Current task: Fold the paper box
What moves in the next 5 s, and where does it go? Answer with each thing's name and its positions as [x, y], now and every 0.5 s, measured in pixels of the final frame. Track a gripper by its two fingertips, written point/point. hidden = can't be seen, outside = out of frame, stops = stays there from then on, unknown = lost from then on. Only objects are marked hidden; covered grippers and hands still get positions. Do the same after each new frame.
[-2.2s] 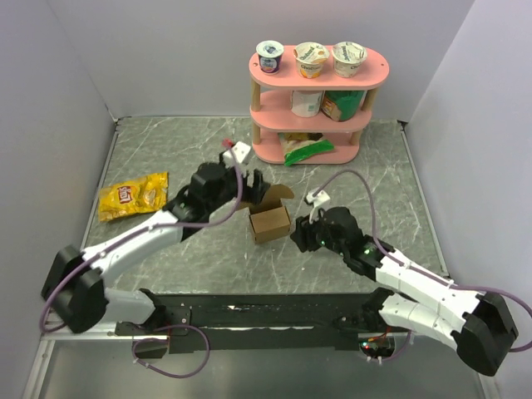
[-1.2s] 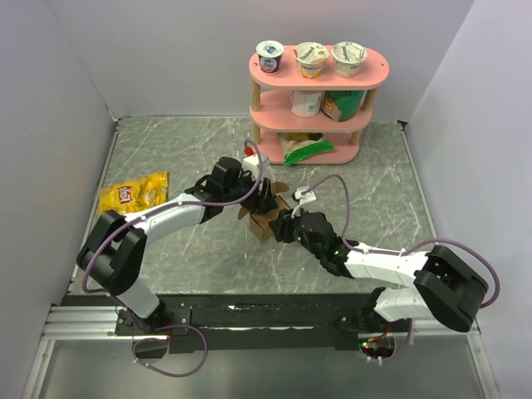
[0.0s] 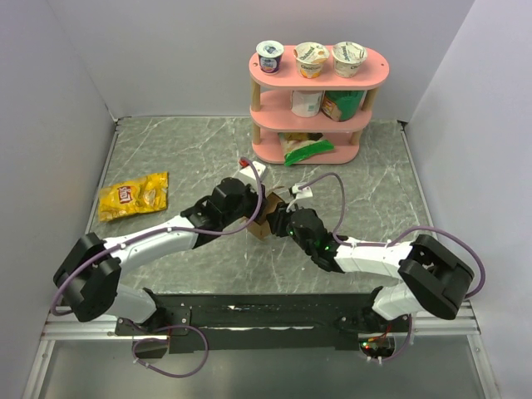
robot's left gripper: [262, 198]/[268, 201] [263, 200]/[270, 204] [252, 188]/[272, 198] [228, 184]/[250, 190] [235, 215]/[249, 218] [240, 218]/[246, 219] [240, 218]/[244, 219] [240, 218]/[241, 218] [242, 219]/[242, 219] [247, 224]/[247, 224] [248, 225]/[248, 225]
robot's right gripper: [268, 215]/[275, 213] [266, 215]/[277, 213] [284, 208]/[308, 196] [276, 189]/[288, 174] [273, 191]/[280, 179] [273, 188]/[279, 178] [269, 181]/[277, 166] [266, 186]/[271, 172] [270, 185]/[276, 167] [282, 199]/[287, 182] [279, 197]/[282, 185]

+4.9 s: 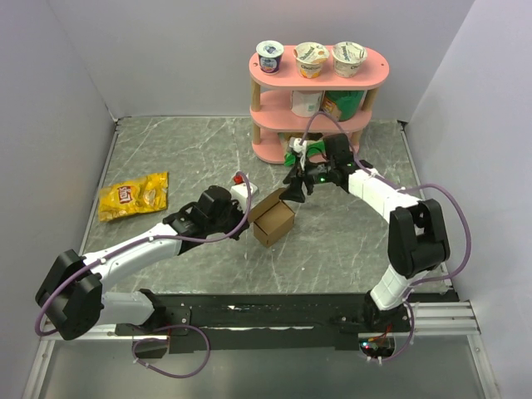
brown cardboard box: [272, 219] [270, 218] [267, 214] [268, 214] [267, 216] [267, 218] [264, 225] [263, 225] [263, 226] [266, 227] [269, 227]
robot's left gripper: [248, 225]/[248, 225] [245, 223]/[245, 223] [242, 217]/[242, 217] [244, 213]/[244, 213] [245, 213]/[245, 213] [244, 213]/[245, 213] [237, 206]/[262, 212] [206, 203]/[225, 203] [221, 212]/[234, 213] [231, 216]/[244, 218] [233, 217]/[246, 219]
robot's right gripper: [279, 197]/[283, 183] [280, 198]/[281, 196] [276, 194]/[276, 194] [278, 195]/[278, 195] [279, 198]/[279, 198] [278, 200]/[278, 200] [276, 205]/[276, 205] stops

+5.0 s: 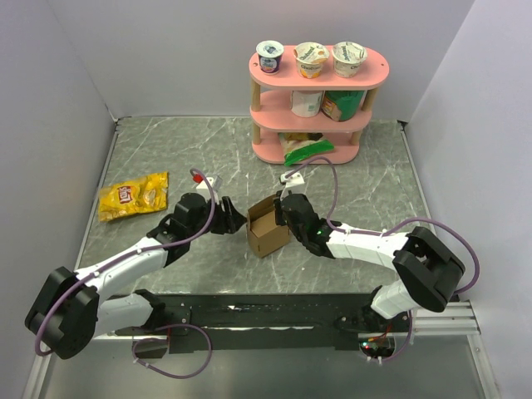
robot's left gripper: [233, 217]/[246, 219] [235, 217]/[247, 217] [240, 221]/[252, 225] [236, 225]/[249, 231] [237, 208]/[246, 211] [245, 215]/[251, 216] [249, 217]/[255, 219] [245, 226]/[252, 228] [230, 215]/[249, 224] [241, 194]/[257, 201] [255, 203]/[263, 208]

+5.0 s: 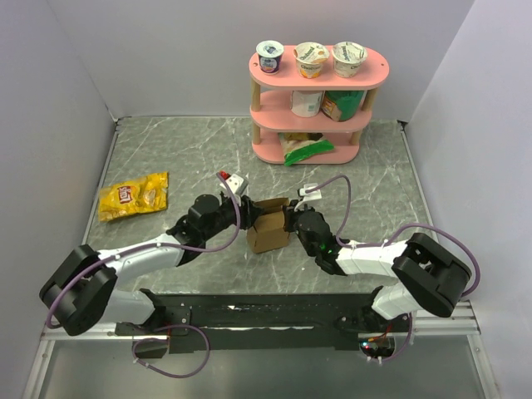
brown cardboard box: [269, 226] [271, 227] [272, 227] [275, 228] [278, 230] [286, 241] stops
robot's left gripper: [255, 203]/[263, 208] [260, 207]/[265, 211] [258, 205]/[264, 207] [258, 209]/[264, 210] [260, 216]/[265, 217] [265, 224]/[272, 229] [261, 222]/[282, 241] [262, 182]/[284, 195] [271, 218]/[287, 224] [272, 223]/[288, 230] [267, 220]/[286, 229]
robot's right gripper: [284, 207]/[284, 207] [284, 207]/[284, 207] [285, 207]/[285, 207] [284, 207]/[284, 207] [279, 208]/[287, 207] [286, 225]/[311, 216] [290, 244]/[310, 230] [293, 265]/[299, 261] [287, 258]/[292, 255] [286, 257]/[292, 254] [282, 258]/[296, 251]

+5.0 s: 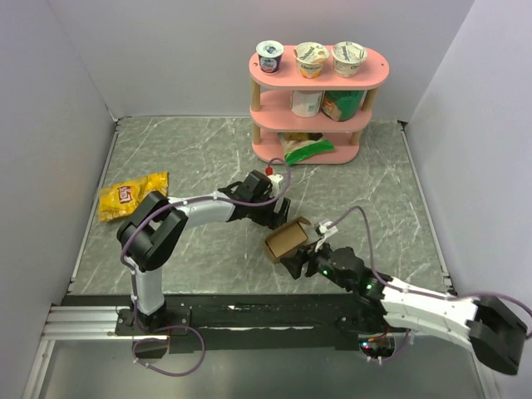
brown cardboard box: [286, 240] [284, 238] [284, 238] [281, 242] [274, 251] [274, 252] [274, 252] [274, 251] [271, 235] [280, 220] [282, 219]
robot's left gripper: [265, 218]/[285, 227] [240, 186]/[263, 192] [237, 224]/[244, 225] [255, 235]/[262, 236] [257, 234]/[264, 235] [228, 201]/[253, 200] [212, 201]/[235, 199] [211, 204]/[234, 204] [213, 191]/[238, 194] [238, 196]/[257, 205] [260, 209]/[263, 211]
robot's right gripper: [281, 258]/[297, 249] [300, 218]/[316, 209] [315, 201]/[323, 199] [298, 213]/[305, 210] [290, 222]/[298, 219] [300, 218]/[320, 206] [286, 230]/[294, 212] [279, 228]/[283, 220] [290, 213]/[290, 213] [300, 200]/[300, 200] [301, 201]/[301, 201]

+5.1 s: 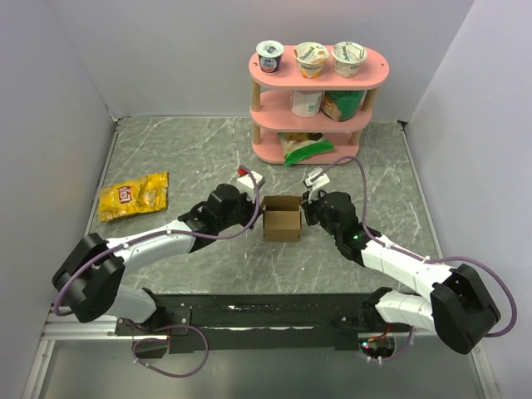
brown cardboard box: [282, 219] [282, 219] [283, 220] [283, 221] [283, 223] [283, 224] [283, 225] [283, 226] [283, 229] [283, 232] [281, 235]
robot's left gripper: [261, 209]/[262, 211] [264, 208]/[264, 208] [265, 209]/[265, 209] [265, 209]/[265, 209] [265, 210]/[265, 210] [265, 212]/[265, 212] [264, 212]/[264, 212] [265, 214]/[265, 214] [266, 214]/[266, 214] [266, 215]/[266, 215] [271, 217]/[271, 217]
robot's right gripper: [301, 202]/[301, 202] [302, 203]/[302, 203] [302, 202]/[302, 202] [302, 203]/[302, 203] [302, 203]/[302, 203] [301, 204]/[301, 204] [301, 204]/[301, 204] [302, 205]/[302, 205] [302, 207]/[302, 207] [302, 211]/[302, 211] [282, 225]/[307, 221]

